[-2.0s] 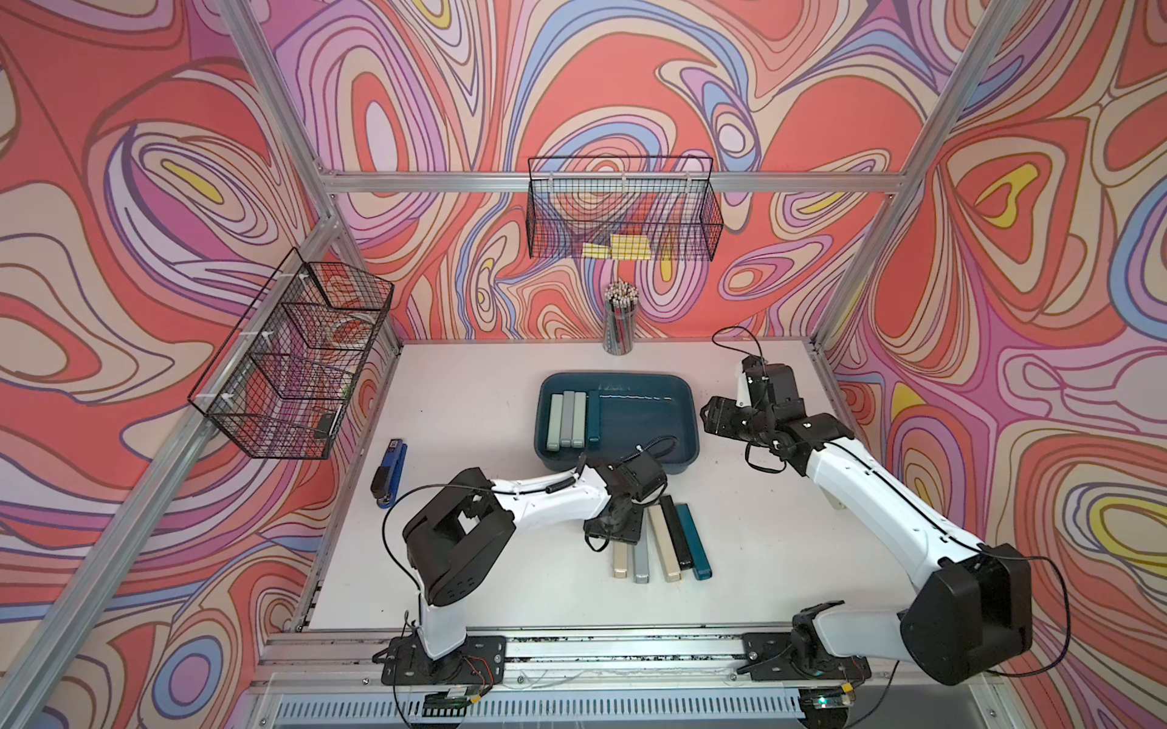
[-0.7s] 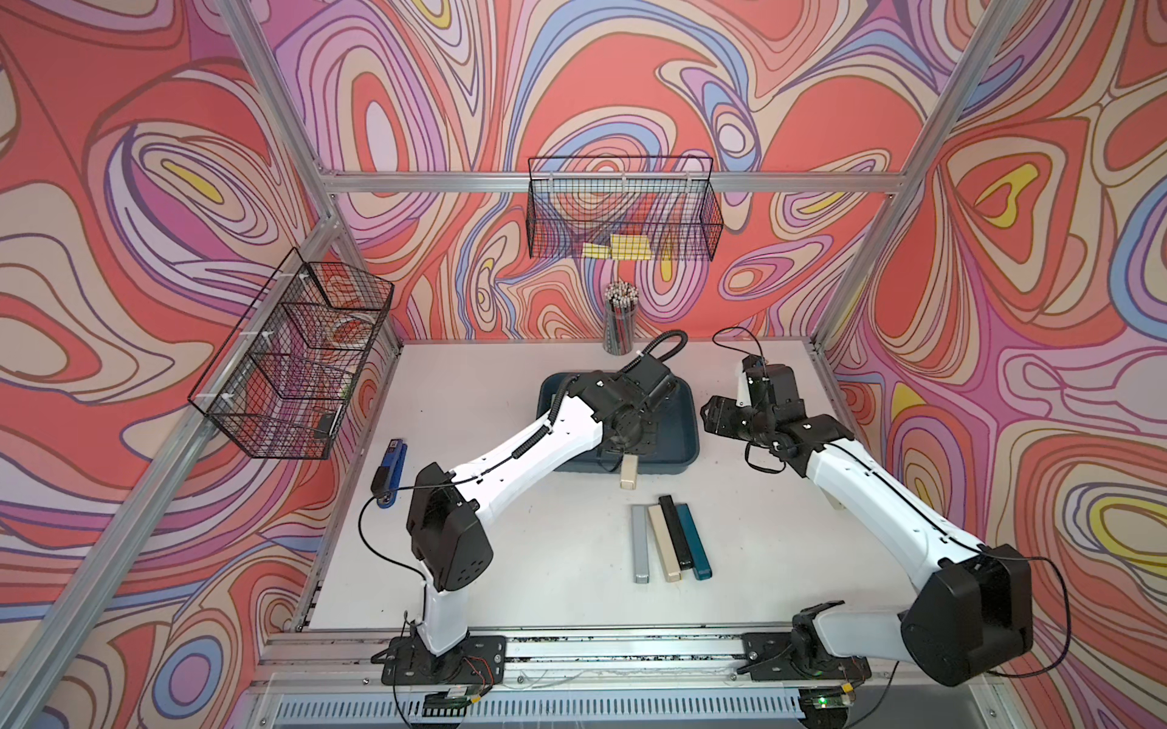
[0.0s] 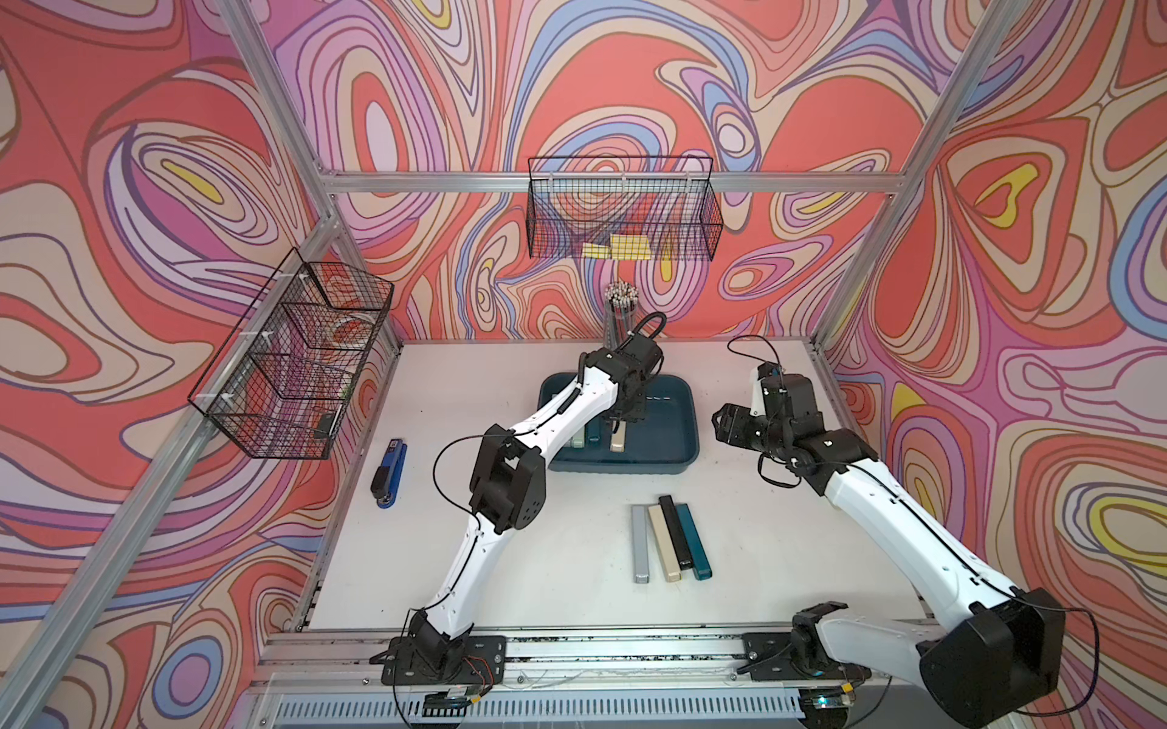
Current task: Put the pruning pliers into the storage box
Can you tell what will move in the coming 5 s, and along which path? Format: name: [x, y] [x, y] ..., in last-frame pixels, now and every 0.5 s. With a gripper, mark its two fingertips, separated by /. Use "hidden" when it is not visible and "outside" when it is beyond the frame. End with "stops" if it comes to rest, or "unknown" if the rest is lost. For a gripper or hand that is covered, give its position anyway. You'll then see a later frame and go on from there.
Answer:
robot's left gripper: [617, 414]/[628, 415] [610, 415]/[621, 416] [606, 410]/[617, 410] [605, 410]/[615, 410] [605, 411]/[617, 411] [603, 404]/[617, 404] [583, 402]/[604, 401] [572, 456]/[594, 457] stops
robot's right gripper: [714, 418]/[743, 424] [712, 422]/[741, 429] [708, 424]/[737, 431] [705, 425]/[733, 432] [705, 425]/[733, 432] [707, 429]/[736, 437] [691, 483]/[719, 487] [684, 528]/[703, 528] [684, 541]/[703, 541] stops

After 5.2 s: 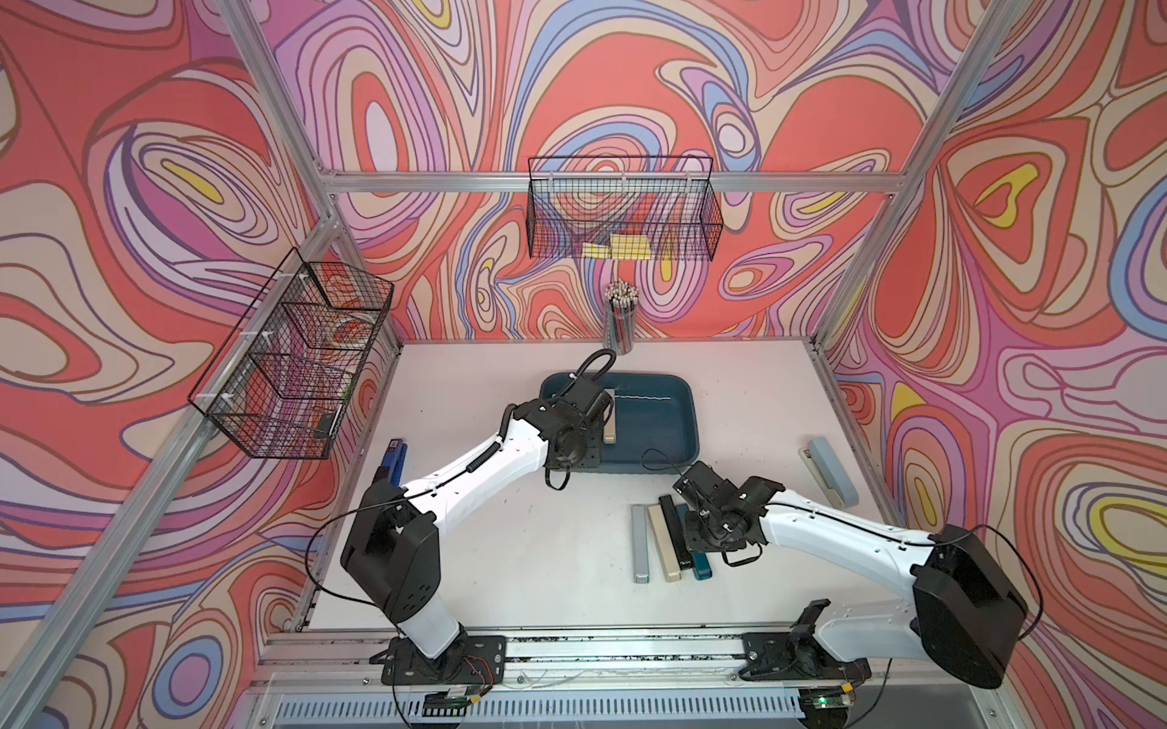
teal pruning pliers: [693, 541] [700, 539] [704, 534] [687, 479] [656, 410] [636, 417] stops
robot's left gripper: [570, 457]/[593, 456] [570, 457]/[593, 456] [571, 455]/[593, 455] [569, 454]/[592, 453] [549, 471]/[572, 468] [542, 477]/[566, 473] [542, 478]/[566, 474] [543, 480]/[567, 476] [542, 478]/[567, 476] [558, 455]/[586, 453] [562, 458]/[590, 457]
robot's right gripper: [689, 540]/[709, 539] [695, 534]/[714, 534] [696, 527]/[708, 527] [680, 470]/[692, 470] [650, 403]/[661, 403] [630, 412]/[640, 412] [619, 413]/[629, 413] [614, 412]/[630, 413] [628, 391]/[646, 392] [664, 435]/[687, 435] [659, 501]/[685, 499]

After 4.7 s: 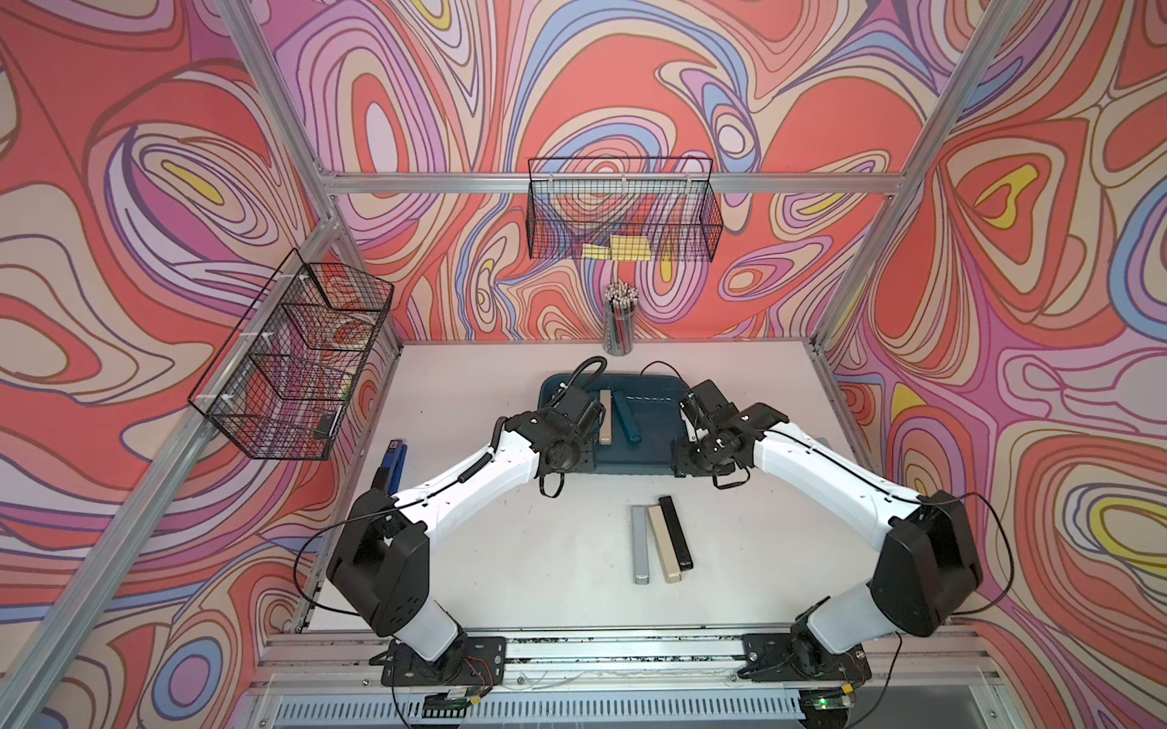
black pruning pliers: [677, 532] [677, 532] [677, 532] [677, 532] [677, 532] [680, 534] [680, 534] [674, 499] [663, 440] [657, 416] [647, 419]
robot's right gripper: [672, 466]/[698, 465] [660, 518]/[686, 517] [660, 510]/[685, 510] [659, 501]/[682, 502] [659, 499]/[681, 500] [666, 511]/[685, 511] [668, 512]/[681, 512] [666, 488]/[679, 487] [650, 403]/[662, 402] [645, 398]/[655, 396] [637, 412]/[647, 411]

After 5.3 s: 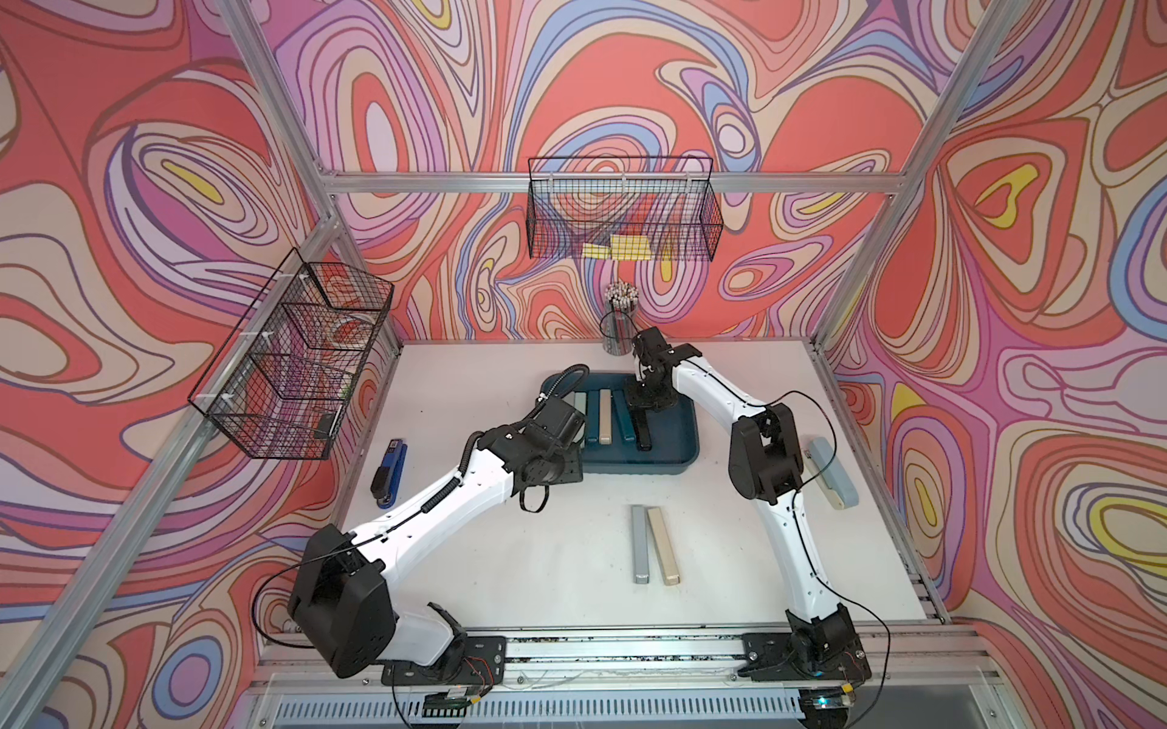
beige pruning pliers: [664, 545] [664, 545] [664, 545] [664, 545] [664, 545] [664, 545] [662, 547] [662, 547] [664, 535] [667, 473] [659, 423]
robot's right gripper: [629, 406]/[639, 406] [624, 406]/[633, 408] [622, 403]/[640, 407] [637, 387]/[658, 389] [643, 466]/[668, 461] [639, 520]/[665, 516] [647, 536]/[672, 532] [653, 542]/[674, 538] [653, 539]/[666, 537] [651, 472]/[664, 471] [647, 401]/[659, 399]

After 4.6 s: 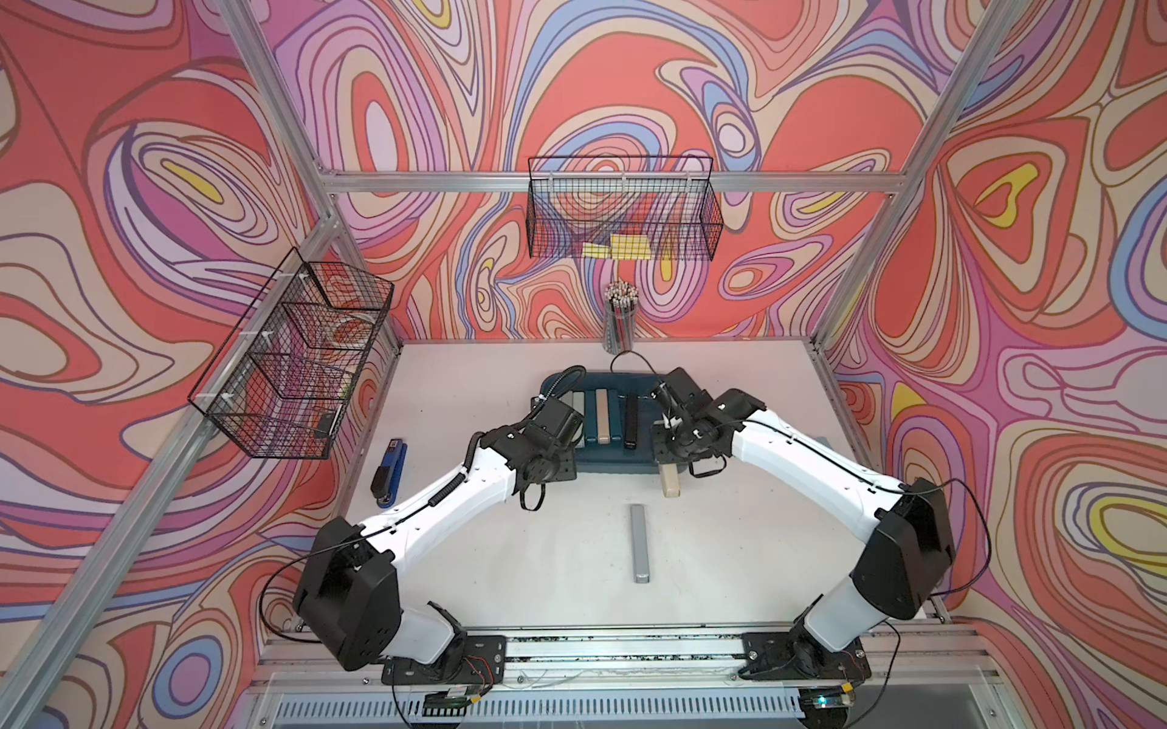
beige pruning pliers: [667, 461] [657, 413] [655, 412] [646, 408] [640, 406] stops
robot's right gripper: [657, 451]/[670, 450] [648, 401]/[659, 399] [649, 402]/[659, 402] [639, 399]/[649, 400] [634, 400]/[644, 401] [629, 401]/[639, 401] [628, 406]/[646, 406] [644, 382]/[664, 383] [626, 484]/[651, 481] [625, 519]/[651, 520] [629, 534]/[646, 535]

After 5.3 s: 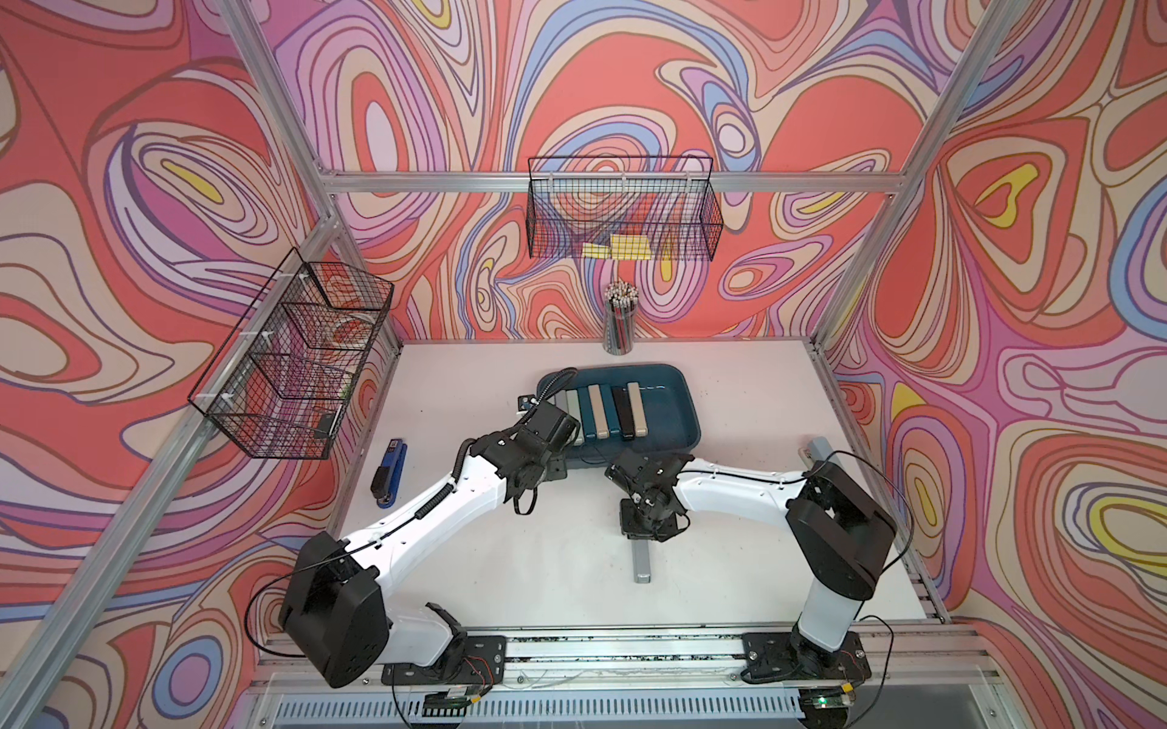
grey pruning pliers: [640, 543] [634, 488] [654, 429] [656, 410] [662, 409] [654, 407] stops
robot's left gripper: [525, 462]/[555, 458] [524, 466]/[553, 461] [522, 468]/[551, 463] [523, 467]/[553, 463] [528, 463]/[557, 458] [531, 462]/[560, 458] [531, 465]/[560, 460] [532, 469]/[561, 464] [535, 464]/[565, 460] [516, 427]/[562, 422] [469, 426]/[514, 424]
robot's right gripper: [631, 534]/[644, 535] [625, 476]/[638, 474] [646, 407]/[658, 405] [651, 395]/[662, 393] [655, 399]/[665, 398] [644, 395]/[654, 394] [639, 396]/[653, 395] [640, 400]/[658, 399] [653, 368]/[673, 368] [699, 370]/[733, 371] [712, 415]/[759, 415]

